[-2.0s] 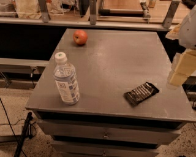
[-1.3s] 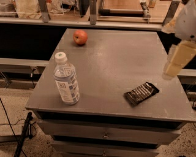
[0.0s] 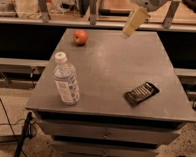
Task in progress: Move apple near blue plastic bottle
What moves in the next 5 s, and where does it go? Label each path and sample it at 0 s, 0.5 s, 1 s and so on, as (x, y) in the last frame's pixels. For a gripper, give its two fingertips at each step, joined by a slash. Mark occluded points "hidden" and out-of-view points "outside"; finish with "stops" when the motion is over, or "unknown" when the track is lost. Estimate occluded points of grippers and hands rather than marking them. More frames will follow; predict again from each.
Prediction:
robot gripper: (124, 37)/(128, 1) (112, 39)/(120, 5) (101, 38)/(114, 6) (97, 36)/(115, 6) (93, 32)/(114, 9) (89, 29)/(113, 13) (85, 29)/(110, 13) (84, 35)/(106, 16) (83, 38)/(104, 19) (81, 40)/(102, 21) (76, 40)/(97, 22)

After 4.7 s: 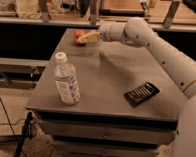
red apple: (80, 37) (80, 37) (80, 37) (80, 37) (81, 37) (83, 33) (92, 28) (105, 25) (109, 28) (107, 31) (105, 36)
robot gripper: (79, 40)/(100, 21) (75, 40)/(96, 23) (72, 42)/(93, 25) (72, 43)/(90, 29) (75, 40)/(85, 32) (78, 36)/(87, 29) (87, 31)/(95, 22) (100, 29)/(108, 18) (105, 33)/(111, 20) (103, 36)/(110, 22) (102, 42)/(107, 26)

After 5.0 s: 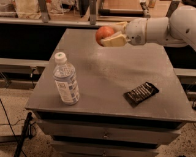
red apple: (105, 36) (105, 45) (104, 54) (103, 63) (99, 72) (94, 82) (92, 86) (91, 86) (90, 87) (89, 89) (88, 89)
robot gripper: (102, 42)/(107, 26) (102, 52)/(106, 35) (102, 61)/(105, 43) (101, 71)/(103, 51) (98, 81)/(99, 59) (93, 92)/(93, 69) (90, 96)/(89, 73) (89, 96)/(89, 73) (88, 96)/(88, 75) (88, 98)/(87, 76) (87, 98)/(87, 77)

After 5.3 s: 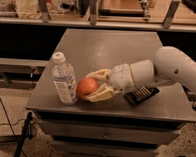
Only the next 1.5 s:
red apple: (88, 89) (93, 90) (99, 89) (104, 88)
robot gripper: (86, 98)/(86, 77) (91, 109)/(90, 69) (96, 112)/(96, 65) (98, 111)/(100, 64)

